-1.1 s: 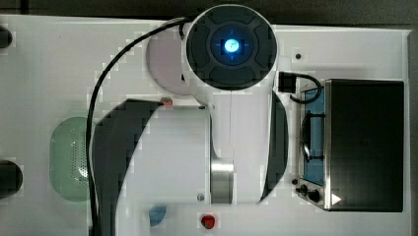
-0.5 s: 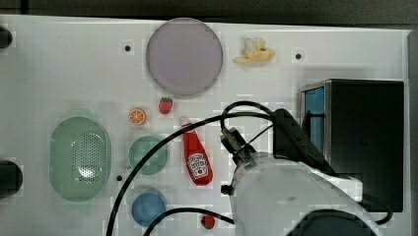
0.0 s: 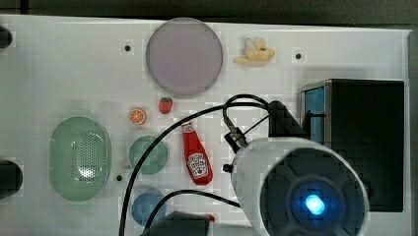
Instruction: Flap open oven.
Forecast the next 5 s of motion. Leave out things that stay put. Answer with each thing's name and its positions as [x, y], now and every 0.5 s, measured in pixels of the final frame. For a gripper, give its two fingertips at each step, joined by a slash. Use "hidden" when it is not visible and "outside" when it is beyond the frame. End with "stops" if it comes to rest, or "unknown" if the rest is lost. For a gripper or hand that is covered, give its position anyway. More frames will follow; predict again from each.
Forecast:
blue oven door with black handle: [313, 136] [313, 136] [313, 136] [313, 136] [313, 136] [313, 136] [312, 136] [304, 135] [286, 135] [278, 134] [277, 134]
gripper: [255, 170]/[244, 155] [270, 164]/[259, 154] [323, 148]/[310, 143] [342, 148]/[330, 145] [329, 143]/[318, 141] [325, 147]/[314, 145] [320, 144]/[309, 143] [297, 139]/[286, 139] [269, 135]/[260, 136] [252, 139]/[244, 140] [248, 136]/[240, 135]

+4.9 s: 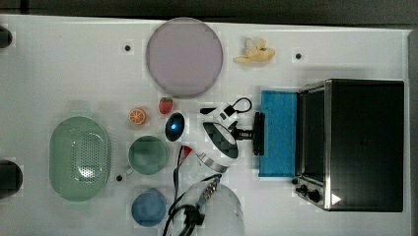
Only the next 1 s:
gripper: [250, 137]/[242, 137] [239, 117]/[231, 112] [231, 128]/[223, 119]

